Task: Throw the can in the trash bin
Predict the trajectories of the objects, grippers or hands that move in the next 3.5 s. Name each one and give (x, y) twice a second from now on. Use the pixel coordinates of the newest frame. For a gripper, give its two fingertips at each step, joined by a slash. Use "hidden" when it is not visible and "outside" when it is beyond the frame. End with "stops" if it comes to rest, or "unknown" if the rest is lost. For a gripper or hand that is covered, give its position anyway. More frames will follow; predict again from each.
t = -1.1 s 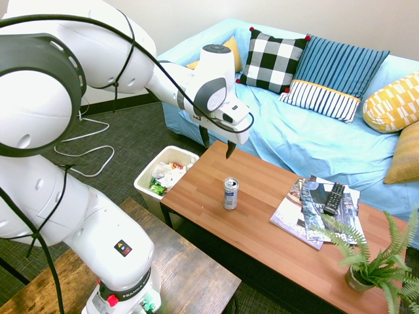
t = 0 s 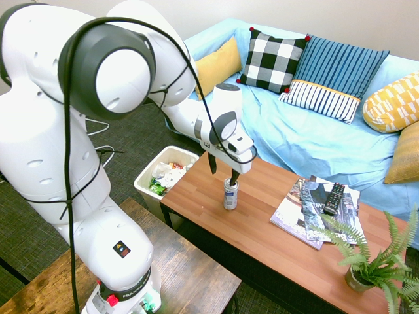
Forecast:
silver and blue drink can: (230, 194) (230, 194) (230, 194) (230, 194) (231, 194) (233, 192) (198, 154) (166, 148)
gripper: (232, 183)/(216, 172) (237, 195)/(222, 183) (237, 201)/(223, 189) (237, 198)/(223, 187) (236, 197)/(224, 187) (235, 196)/(227, 189) (210, 161)/(201, 156) (161, 146)/(153, 143)

